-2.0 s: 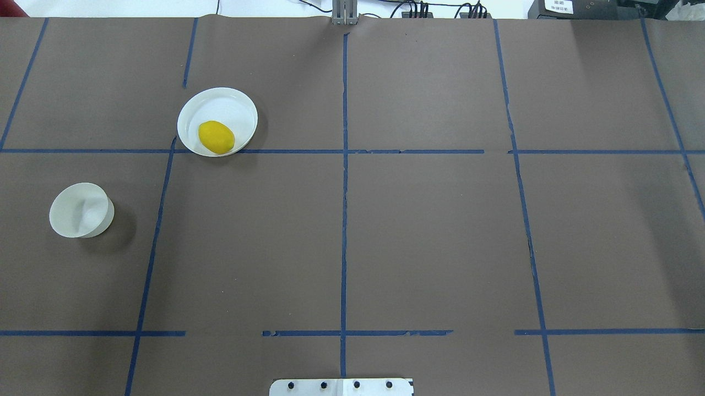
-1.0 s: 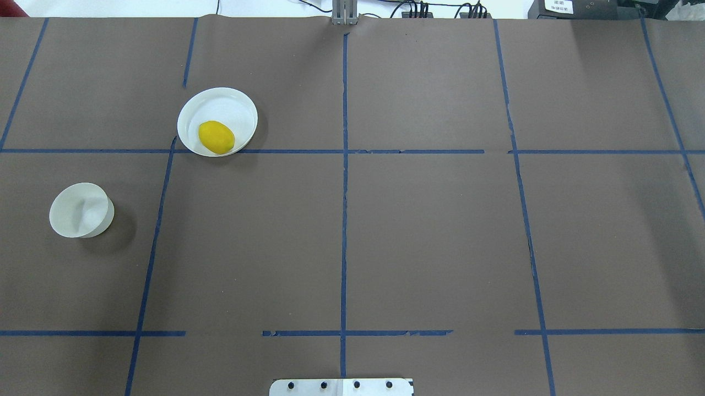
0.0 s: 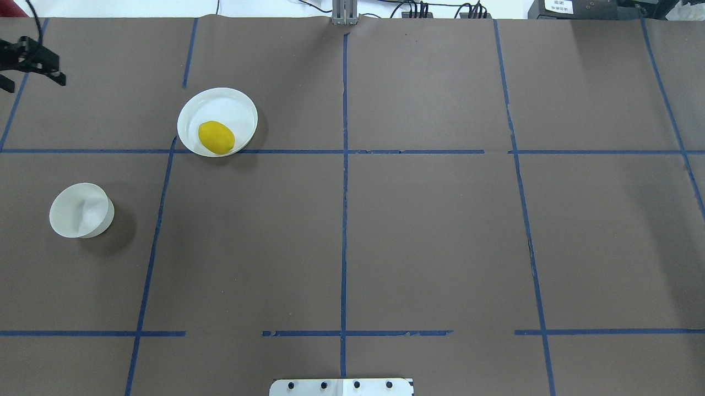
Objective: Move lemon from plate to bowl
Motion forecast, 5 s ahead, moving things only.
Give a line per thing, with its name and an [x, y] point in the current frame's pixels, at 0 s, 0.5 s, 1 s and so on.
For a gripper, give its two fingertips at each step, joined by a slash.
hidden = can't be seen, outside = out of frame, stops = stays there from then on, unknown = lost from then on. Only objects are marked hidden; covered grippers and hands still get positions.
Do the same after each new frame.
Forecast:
yellow lemon: [216, 136] [216, 136] [216, 136] [216, 136] [216, 136] [216, 137] [214, 131] [184, 122] [121, 134] [56, 176] [45, 191]
robot's left gripper: [14, 87]/[62, 81] [125, 93]/[164, 70] [185, 106]/[217, 80] [203, 125]/[231, 100] [204, 143]/[232, 119] [204, 148]/[228, 128] [205, 145]/[226, 127] [182, 123]/[207, 106] [111, 134]/[142, 127] [39, 171]/[73, 170] [31, 185]/[64, 183]

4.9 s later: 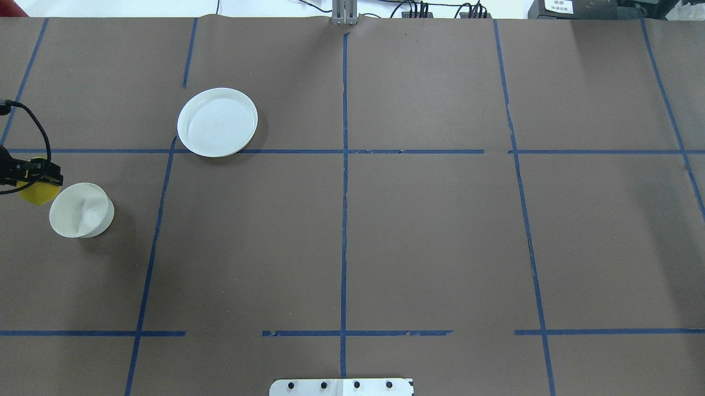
yellow lemon: [39, 188] [59, 198] [69, 212] [76, 212] [82, 212] stops
robot's left gripper: [26, 181]/[60, 180] [46, 194]/[77, 193] [57, 207]/[87, 206] [55, 212]/[93, 211] [47, 210]/[88, 210] outside/[10, 176] outside outside outside outside outside

